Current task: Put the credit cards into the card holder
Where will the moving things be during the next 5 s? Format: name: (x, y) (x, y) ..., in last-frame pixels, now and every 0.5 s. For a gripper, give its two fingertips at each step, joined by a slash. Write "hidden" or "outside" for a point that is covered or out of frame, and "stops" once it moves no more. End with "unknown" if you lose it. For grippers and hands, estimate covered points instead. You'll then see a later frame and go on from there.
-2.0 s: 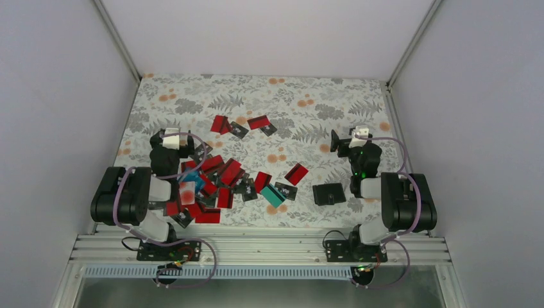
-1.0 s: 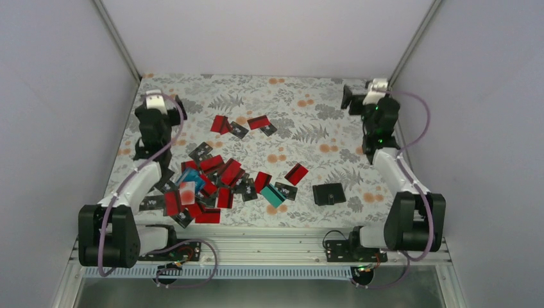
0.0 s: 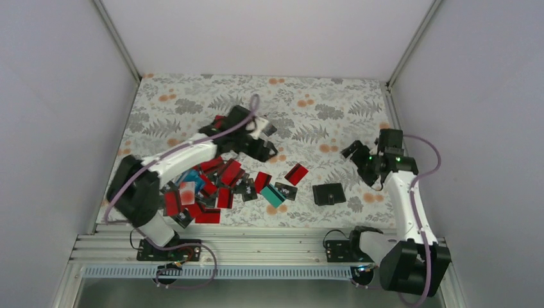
black card holder: (329, 194) (329, 194) (329, 195) (330, 196) (328, 196) (320, 161) (302, 124) (301, 117) (297, 117) (290, 124) (282, 133)
robot's left gripper: (261, 144)/(277, 153) (319, 171)/(328, 181) (318, 185)/(322, 191) (318, 188)/(322, 193) (319, 190)/(320, 191) (312, 154)/(313, 155) (289, 126)/(291, 127) (286, 119)/(287, 119) (282, 118)/(283, 119) (259, 119)/(270, 136) (268, 133)/(272, 147)
robot's right gripper: (343, 151)/(360, 171) (338, 175)/(352, 195) (337, 179)/(351, 199) (337, 181)/(350, 200) (336, 177)/(350, 196) (329, 153)/(342, 165) (316, 139)/(320, 141) (310, 116)/(310, 114) (303, 109)/(303, 107) (293, 116)/(292, 114) (282, 126)/(281, 124)

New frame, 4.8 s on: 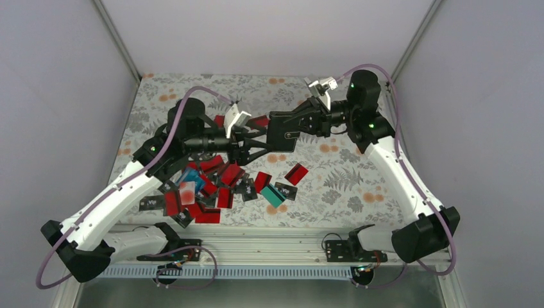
black card holder: (282, 132) (280, 135) (276, 134) (267, 132) (264, 135) (265, 137) (264, 136) (266, 135) (271, 133) (274, 134) (274, 136)
robot's left gripper: (265, 132)/(271, 148) (271, 137)/(273, 141) (268, 129)/(269, 131) (261, 126)/(263, 127) (262, 135)/(263, 136) (263, 136)/(264, 136) (261, 136)/(263, 136) (261, 135)/(263, 135) (266, 134)/(268, 134) (271, 133)/(272, 134) (271, 135)/(273, 135)
robot's right gripper: (283, 124)/(282, 122) (278, 130)/(276, 128) (274, 125)/(275, 112) (283, 127)/(294, 122) (280, 135)/(290, 136) (267, 139)/(277, 139) (265, 136)/(275, 137) (266, 135)/(276, 136) (282, 137)/(291, 137) (305, 137)/(314, 138) (288, 141)/(296, 140)

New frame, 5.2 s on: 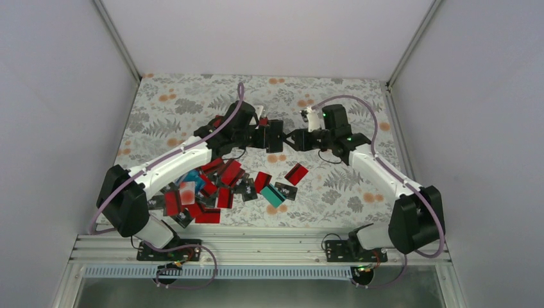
black card holder: (275, 136) (275, 136) (274, 140) (273, 153) (270, 158) (267, 156) (266, 155) (267, 154) stops
robot's left gripper: (271, 135)/(273, 136) (272, 136)/(273, 136) (271, 138)/(273, 138) (270, 153)/(271, 153) (262, 156)/(266, 156) (251, 152)/(268, 155) (254, 149)/(271, 155) (258, 152)/(273, 157) (259, 152)/(273, 157) (258, 151)/(273, 156) (258, 148)/(269, 151)
robot's right gripper: (283, 139)/(292, 137) (283, 137)/(289, 136) (285, 139)/(286, 139) (284, 156)/(285, 156) stops

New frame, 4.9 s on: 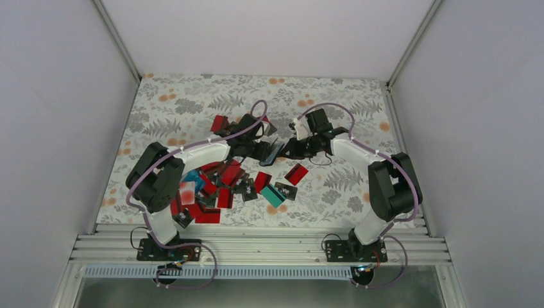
black card holder: (269, 152) (271, 153) (272, 155) (274, 159) (277, 163) stops
robot's left gripper: (257, 148)/(270, 152) (260, 149)/(262, 150) (256, 158)/(257, 158) (257, 159)/(258, 159) (261, 162)/(261, 162) (264, 164)/(264, 164) (266, 162)/(270, 160) (252, 161)/(269, 156) (243, 169)/(264, 168) (208, 192)/(230, 188) (187, 192)/(208, 183)
robot's right gripper: (281, 154)/(282, 155) (285, 155)/(286, 155) (296, 153)/(297, 153) (294, 145)/(303, 146) (281, 151)/(285, 152) (269, 155)/(277, 155) (268, 151)/(276, 151) (268, 151)/(276, 151) (271, 151)/(280, 151) (270, 147)/(279, 146) (255, 160)/(263, 158)

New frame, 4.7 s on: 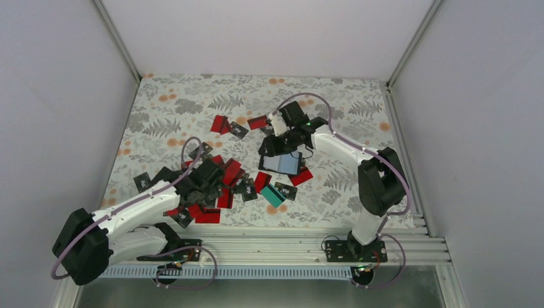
robot's left gripper: (195, 194)/(216, 188) (192, 190)/(212, 183) (193, 190)/(214, 183) (198, 191)/(218, 184) (202, 191)/(217, 186) (203, 190)/(217, 185) (210, 194)/(223, 191) (201, 193)/(219, 186) (200, 189)/(218, 182) stops
robot's right gripper: (260, 152)/(268, 151) (249, 168)/(257, 165) (242, 174)/(250, 171) (244, 176)/(252, 173) (247, 180)/(254, 177) (247, 181)/(254, 177) (248, 178)/(255, 174) stops

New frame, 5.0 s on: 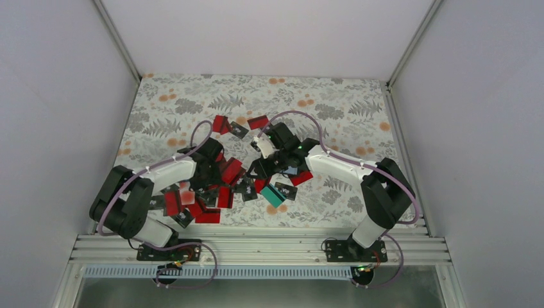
red card with black stripe: (224, 198) (225, 198) (240, 202) stops
robot's left gripper: (202, 186)/(217, 183) (206, 186)/(220, 184) (216, 194)/(230, 191) (216, 204)/(227, 201) (207, 214)/(224, 210) (198, 230)/(220, 224) (202, 230)/(222, 224) (207, 228)/(222, 222) (211, 226)/(219, 223) (204, 226)/(216, 222) (197, 220)/(220, 209)
robot's right gripper: (248, 175)/(255, 172) (247, 176)/(254, 172) (247, 177)/(254, 174) (245, 176)/(253, 174) (245, 178)/(253, 175) (245, 178)/(253, 176) (245, 178)/(253, 176) (245, 178)/(252, 176) (245, 180)/(252, 178) (241, 187)/(248, 184) (230, 205)/(236, 201)

